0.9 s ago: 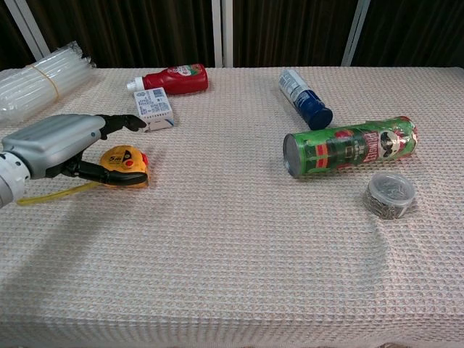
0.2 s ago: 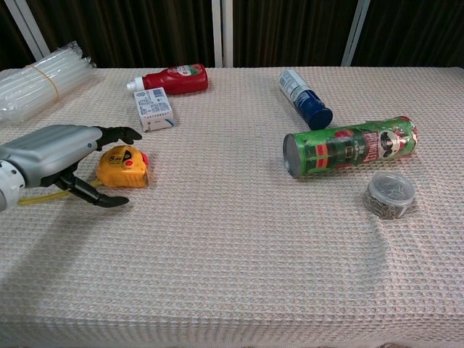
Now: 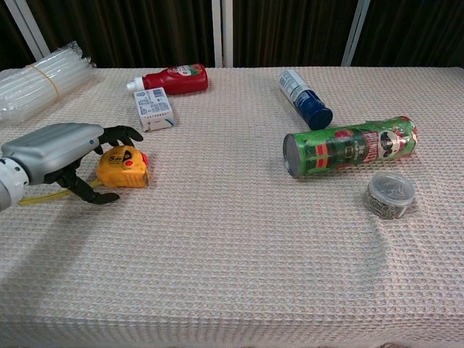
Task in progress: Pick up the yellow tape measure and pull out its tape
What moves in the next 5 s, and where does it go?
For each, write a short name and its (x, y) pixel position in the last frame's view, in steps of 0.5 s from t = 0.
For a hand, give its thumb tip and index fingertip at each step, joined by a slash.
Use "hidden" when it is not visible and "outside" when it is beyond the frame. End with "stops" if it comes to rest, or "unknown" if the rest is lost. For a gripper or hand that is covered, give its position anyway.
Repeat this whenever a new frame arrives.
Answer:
yellow tape measure: (123, 167) (124, 166) (135, 152) (193, 98) (237, 85) (242, 83) (246, 78) (246, 82) (243, 73) (240, 72) (219, 79)
left robot hand: (119, 196)/(142, 139) (116, 185)/(139, 145) (129, 170)/(144, 130) (190, 120)/(195, 72) (235, 107)/(236, 59) (241, 105)/(241, 57) (247, 102)/(246, 54) (246, 105)/(246, 57) (241, 96)/(241, 47) (239, 95)/(238, 46) (215, 100)/(217, 53)
right robot hand: outside outside outside outside (319, 78)/(335, 0) (275, 77)/(279, 0) (265, 75)/(270, 0) (270, 65)/(274, 0) (282, 33)/(279, 7) (295, 14)/(289, 12) (345, 0)/(338, 0)

